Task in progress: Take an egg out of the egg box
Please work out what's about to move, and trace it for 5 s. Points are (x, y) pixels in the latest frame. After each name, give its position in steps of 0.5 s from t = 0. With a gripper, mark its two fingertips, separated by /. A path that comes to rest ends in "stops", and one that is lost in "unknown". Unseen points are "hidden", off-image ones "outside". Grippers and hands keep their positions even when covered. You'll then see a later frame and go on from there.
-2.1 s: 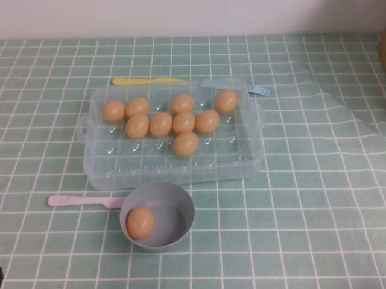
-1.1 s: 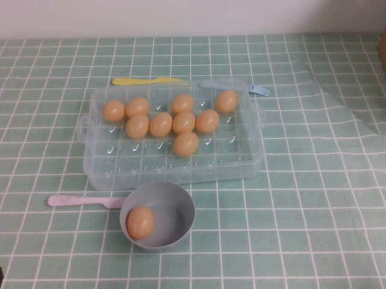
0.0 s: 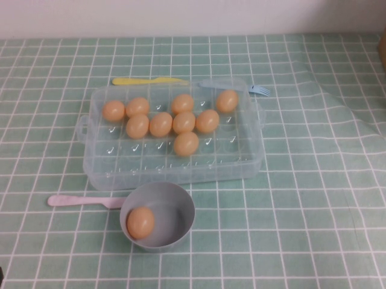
robot's right gripper: outside outside (296, 166)/(296, 166) (221, 136)/(223, 135) (192, 126)/(213, 127) (205, 117)/(226, 123) (197, 116)/(216, 124) (200, 109)/(220, 118) (202, 112)/(221, 120) stops

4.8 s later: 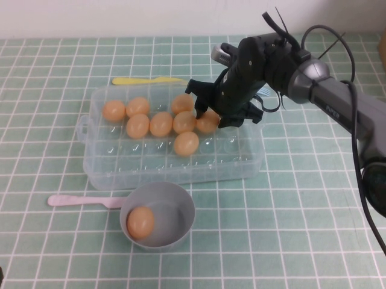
robot's right gripper: (201, 114)/(220, 122) (201, 113)/(220, 121) (200, 108)/(214, 114) (203, 114)/(215, 118) (206, 127)/(216, 122) (190, 121)/(210, 117) (191, 104)/(216, 108) (194, 109)/(218, 114) (194, 114)/(218, 119) (195, 114)/(217, 118) (197, 114)/(215, 117)

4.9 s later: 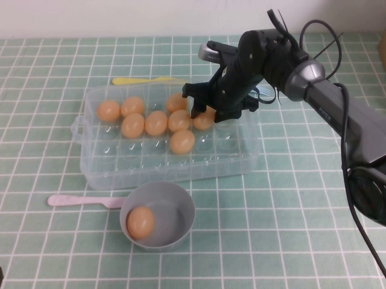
brown egg: (204, 119) (204, 119) (212, 105) (193, 163) (176, 211) (169, 217) (171, 221) (173, 220) (176, 218) stops
robot's right gripper: (197, 114)/(215, 117) (196, 114)/(214, 117) (203, 100)/(223, 102) (159, 132)/(180, 126) (161, 210)/(181, 197) (159, 218)/(177, 206) (160, 222)/(179, 208) (148, 203)/(173, 188) (210, 193)/(211, 192) (329, 278)/(330, 278) (353, 249)/(353, 249)

